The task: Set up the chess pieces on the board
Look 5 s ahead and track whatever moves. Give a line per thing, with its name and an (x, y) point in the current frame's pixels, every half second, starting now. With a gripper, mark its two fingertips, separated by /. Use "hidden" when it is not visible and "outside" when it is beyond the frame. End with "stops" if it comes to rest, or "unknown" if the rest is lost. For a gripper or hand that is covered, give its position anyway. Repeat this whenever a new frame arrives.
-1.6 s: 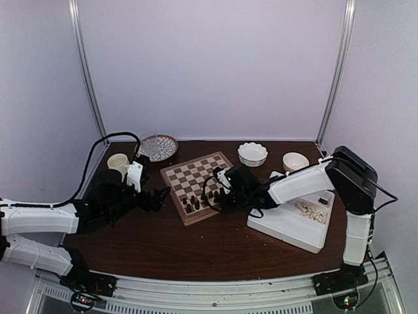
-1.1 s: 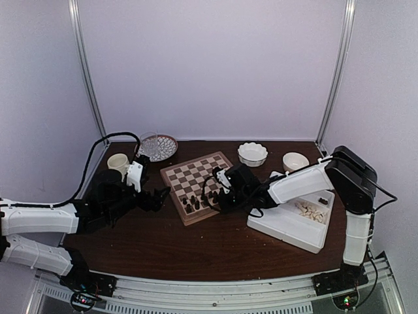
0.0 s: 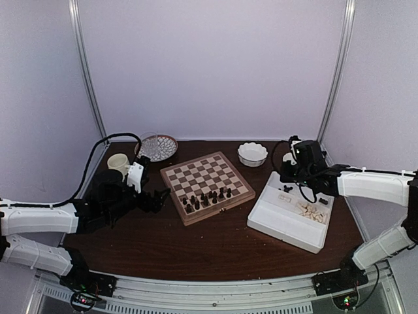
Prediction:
dark chess piece: (323, 201) (323, 201) (323, 201) hidden (318, 201) (323, 203) hidden (319, 202) (317, 201) (317, 201) (314, 201)
robot's right gripper: (282, 168)/(283, 168) (303, 185)/(312, 187) (320, 190)/(330, 196) (314, 195)/(327, 204) (316, 195)/(323, 200) (318, 187)/(323, 191) (314, 197)/(326, 204) (316, 196)/(323, 201) (318, 198)/(320, 199) (316, 190)/(319, 192) (308, 193)/(319, 200)

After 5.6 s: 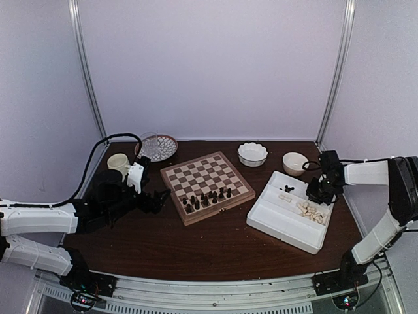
robot's right gripper: (310, 198)/(310, 198) (307, 193)/(315, 198) (300, 193)/(319, 202) (297, 195)/(306, 199) (290, 192)/(294, 194) (289, 189)/(298, 194) (284, 186)/(295, 192) (281, 183)/(288, 187) (281, 188)/(287, 189) (283, 189)/(285, 190) (283, 185)/(285, 185)

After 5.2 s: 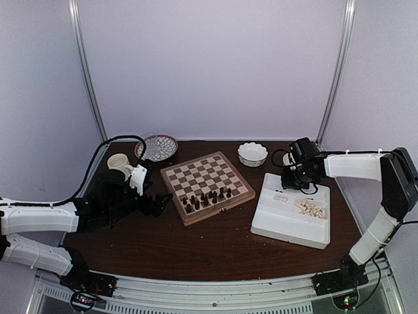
black pawn: (285, 187) (269, 177) (241, 185) (218, 197) (201, 207) (194, 211) (190, 212) (190, 213) (192, 215) (196, 220) (200, 225)
robot's left gripper: (153, 183)/(172, 195) (162, 188)/(179, 202) (182, 194)/(193, 211) (192, 199)/(202, 220) (188, 203)/(198, 232) (187, 201)/(197, 226) (188, 205)/(195, 222) (190, 210)/(194, 219) (191, 213)/(194, 222) (193, 217)/(195, 226) (197, 224)/(199, 234)
robot's right gripper: (284, 184)/(285, 184) (267, 175)/(268, 175) (240, 185)/(240, 184) (221, 198)/(221, 198) (203, 206)/(203, 206) (194, 213)/(195, 212) (191, 215)/(191, 215) (190, 215)/(191, 213) (193, 215)/(196, 208) (199, 224)/(202, 217) (199, 227)/(202, 221)

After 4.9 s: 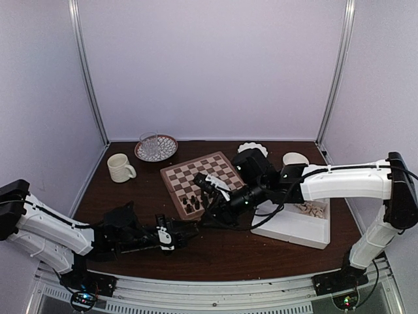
black pawn: (200, 224) (199, 228) (199, 228) (199, 228) (199, 228) (199, 228) (214, 207) (233, 190) (238, 185) (231, 183) (228, 183)
robot's left gripper: (197, 223)/(199, 232) (199, 226)/(200, 236) (199, 227)/(200, 237) (200, 227)/(201, 237) (200, 227)/(201, 237) (199, 225)/(201, 238) (194, 205)/(203, 233) (178, 185)/(198, 212) (173, 183)/(195, 208) stops
robot's right gripper: (199, 225)/(202, 219) (199, 231)/(201, 225) (199, 232)/(199, 231) (199, 233)/(200, 230) (198, 233)/(199, 231) (198, 232)/(198, 230) (206, 215)/(207, 214) (233, 187)/(235, 186) (240, 186)/(242, 186) (230, 170)/(232, 169) (230, 175)/(232, 174)

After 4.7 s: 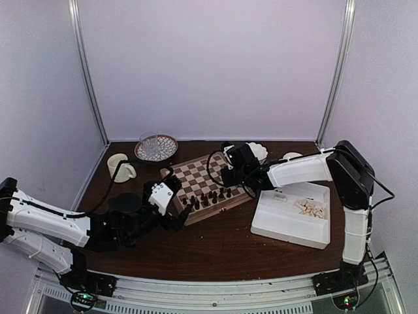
robot's left gripper: (169, 182)/(193, 204) (170, 184)/(193, 206) (170, 184)/(193, 206) (170, 183)/(194, 204) (169, 184)/(193, 205) (170, 185)/(193, 205) (169, 184)/(192, 204) (168, 182)/(191, 201) (178, 154)/(201, 168) (208, 164)/(224, 174) (214, 170)/(227, 177)
robot's right gripper: (227, 172)/(229, 171) (232, 176)/(234, 175) (227, 177)/(233, 176) (229, 170)/(236, 168) (239, 170)/(239, 170) (236, 176)/(236, 176) (226, 176)/(238, 174) (224, 174)/(242, 171) (242, 153)/(262, 153) (271, 178)/(291, 178) (277, 174)/(298, 177)

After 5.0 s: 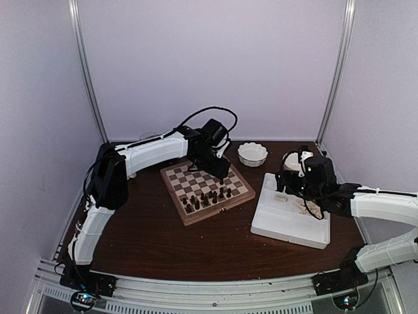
black pawn: (221, 181) (221, 181) (221, 181) (218, 184) (216, 186) (216, 189) stops
robot's left gripper: (214, 170)/(227, 177) (216, 174)/(227, 179) (219, 178)/(225, 181) (219, 180)/(221, 181) (217, 184)/(219, 185) (217, 187)/(219, 188) (217, 188)/(219, 189) (217, 189)/(220, 190) (214, 187)/(221, 191) (214, 182)/(221, 186) (208, 167)/(217, 172)

